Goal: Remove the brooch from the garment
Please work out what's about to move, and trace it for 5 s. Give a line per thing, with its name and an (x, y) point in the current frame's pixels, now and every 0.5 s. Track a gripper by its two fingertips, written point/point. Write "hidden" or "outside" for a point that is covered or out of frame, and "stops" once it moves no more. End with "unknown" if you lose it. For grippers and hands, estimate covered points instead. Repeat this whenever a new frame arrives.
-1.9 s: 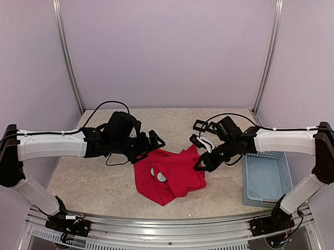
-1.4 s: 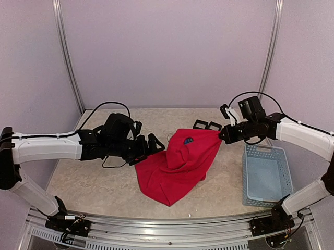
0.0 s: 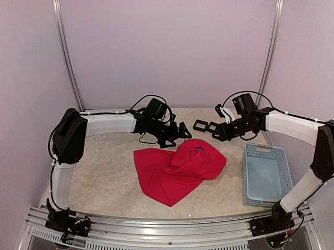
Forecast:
round white brooch: (187, 140) (188, 139) (193, 144) (196, 152) (193, 157) (192, 157) (192, 157) (191, 159) (191, 160) (191, 155) (192, 141)
round dark blue brooch: (199, 149) (199, 149) (204, 158) (205, 169) (201, 173) (201, 173) (201, 173) (201, 173) (201, 174) (200, 172) (198, 162)
robot's left gripper: (175, 145)/(191, 137) (185, 148)/(187, 147) (195, 151)/(195, 151) (188, 168)/(195, 169) (166, 154)/(180, 153) (163, 155)/(178, 152) (162, 157)/(177, 153) (161, 157)/(176, 154) (161, 157)/(176, 154) (160, 153)/(175, 150) (171, 133)/(185, 127)
robot's right gripper: (213, 136)/(220, 134) (213, 137)/(220, 135) (214, 134)/(220, 130) (214, 149)/(218, 145) (201, 148)/(205, 143) (192, 160)/(194, 155) (189, 154)/(192, 149) (189, 158)/(191, 155) (189, 160)/(190, 159) (191, 153)/(191, 153) (193, 138)/(193, 138)

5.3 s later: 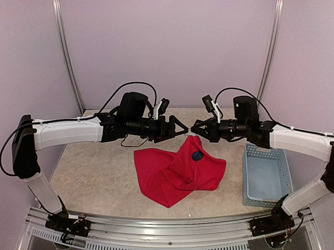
round white brooch: (190, 133) (200, 134) (206, 148) (204, 154) (201, 159) (202, 159) (203, 161) (206, 165) (203, 161) (197, 149) (199, 132)
round dark blue brooch: (197, 156) (203, 156) (204, 169) (203, 172) (202, 175) (202, 175) (202, 176) hidden hidden (200, 170) (204, 155)
robot's left gripper: (174, 135)/(187, 130) (172, 137)/(185, 134) (177, 140)/(190, 139) (175, 150)/(189, 151) (193, 144)/(204, 147) (196, 154)/(203, 158) (200, 159)/(204, 162) (201, 164)/(204, 166) (202, 166)/(203, 167) (195, 152)/(195, 153) (197, 131)/(197, 131)
robot's right gripper: (192, 129)/(192, 129) (199, 130)/(199, 130) (204, 145)/(204, 145) (194, 155)/(199, 150) (210, 147)/(218, 144) (213, 141)/(221, 140) (213, 140)/(220, 140) (213, 141)/(220, 141) (213, 141)/(220, 141) (209, 131)/(215, 131) (207, 117)/(207, 117)

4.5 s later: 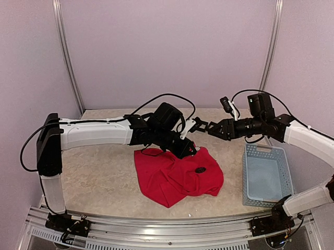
red garment: (178, 174) (180, 170) (180, 169) (180, 169) (180, 168) (180, 168) (180, 167) (180, 168) (180, 170) stops
round white brooch: (197, 149) (199, 132) (197, 129) (197, 128) (197, 126) (197, 125) (197, 123) (197, 125) (197, 131) (199, 138) (199, 140)
round dark blue brooch: (200, 170) (205, 155) (205, 152) (205, 151) (205, 150) (205, 150) (205, 149) (204, 151) (205, 156) (207, 162) (207, 164)
robot's left gripper: (195, 152)/(195, 153) (197, 131)/(197, 131) (194, 131)/(195, 131) (195, 129)/(196, 129) (196, 128)/(196, 128) (195, 127)/(196, 127) (196, 125)/(196, 125) (192, 126)/(199, 123) (188, 135)/(193, 134) (193, 134)/(196, 133) (192, 141)/(195, 140)
robot's right gripper: (209, 131)/(215, 131) (207, 117)/(207, 117) (206, 128)/(204, 129) (204, 129)/(203, 130) (204, 130)/(203, 131) (204, 129)/(203, 130) (201, 129)/(200, 129) (199, 128)/(199, 128) (203, 141)/(203, 141) (204, 143)/(204, 143) (204, 143)/(204, 143)

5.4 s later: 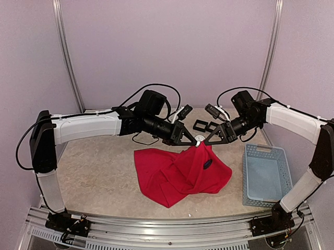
round white brooch: (199, 140) (198, 138) (198, 135) (199, 133) (199, 133) (199, 133) (199, 131) (198, 135) (198, 136) (200, 137) (199, 140)
round dark blue brooch: (207, 164) (207, 161) (206, 159) (207, 157) (207, 157) (207, 158) (207, 157) (206, 160) (206, 161) (207, 161) (206, 164)
robot's left gripper: (196, 144)/(196, 144) (196, 144)/(196, 144) (195, 137)/(195, 137) (196, 137)/(196, 137) (196, 137)/(196, 137) (196, 137)/(196, 137) (196, 136)/(196, 136) (195, 139)/(195, 139) (193, 143)/(193, 143) (195, 139)/(195, 139) (195, 144)/(196, 144)
robot's right gripper: (205, 143)/(205, 143) (203, 128)/(204, 127) (206, 122)/(206, 121) (204, 126)/(202, 125) (202, 135)/(200, 135) (200, 138)/(199, 138) (199, 136)/(199, 137) (197, 140)/(197, 141) (195, 145)/(195, 145) (196, 138)/(197, 141) (205, 122)/(203, 122)

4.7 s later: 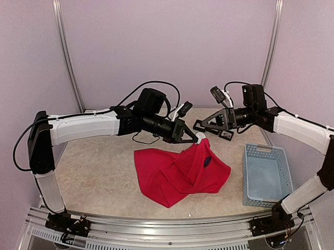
round white brooch: (200, 137) (199, 140) (199, 140) (199, 137) (199, 134) (198, 131) (203, 133) (206, 134) (207, 135) (207, 133) (201, 136)
round dark blue brooch: (207, 161) (206, 164) (206, 164) (206, 162) (206, 160) (206, 158) (206, 157) (205, 156) (203, 154) (208, 158) (206, 162)
robot's left gripper: (196, 140)/(197, 140) (196, 143)/(196, 143) (196, 143)/(196, 143) (196, 143)/(196, 142) (193, 143)/(200, 141) (198, 150)/(207, 150) (202, 151)/(202, 151) (200, 149)/(201, 149) (198, 147)/(198, 147) (195, 147)/(195, 147) (180, 139)/(190, 139)
robot's right gripper: (203, 124)/(201, 125) (203, 129)/(202, 130) (203, 139)/(202, 140) (202, 138)/(202, 138) (201, 137)/(201, 137) (202, 131)/(203, 131) (207, 129)/(207, 129) (210, 134)/(210, 133) (212, 134)/(212, 133) (210, 134)/(211, 133) (201, 137)/(201, 137)

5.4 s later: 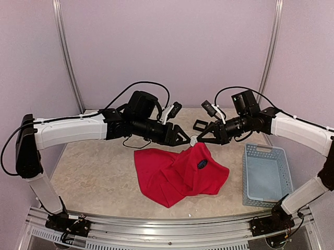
round white brooch: (194, 140) (194, 139) (192, 141) (191, 140) (191, 141) (182, 147) (173, 153) (179, 146) (193, 135) (197, 137) (199, 139)
robot's left gripper: (183, 141)/(190, 141) (189, 142)/(190, 142) (188, 144)/(189, 144) (186, 143)/(187, 143) (187, 144)/(187, 144) (184, 147)/(184, 147) (172, 157)/(173, 157) (172, 137)/(172, 137) (188, 137)/(188, 137) (192, 139)/(192, 139) (194, 141)/(194, 141)
robot's right gripper: (198, 139)/(198, 139) (197, 139)/(197, 139) (199, 134)/(202, 131) (202, 148)/(206, 142) (197, 153)/(200, 148) (196, 149)/(196, 149) (196, 147)/(196, 146) (198, 148)/(203, 142) (205, 140)/(206, 135) (207, 137)/(204, 133) (205, 140)/(203, 138)

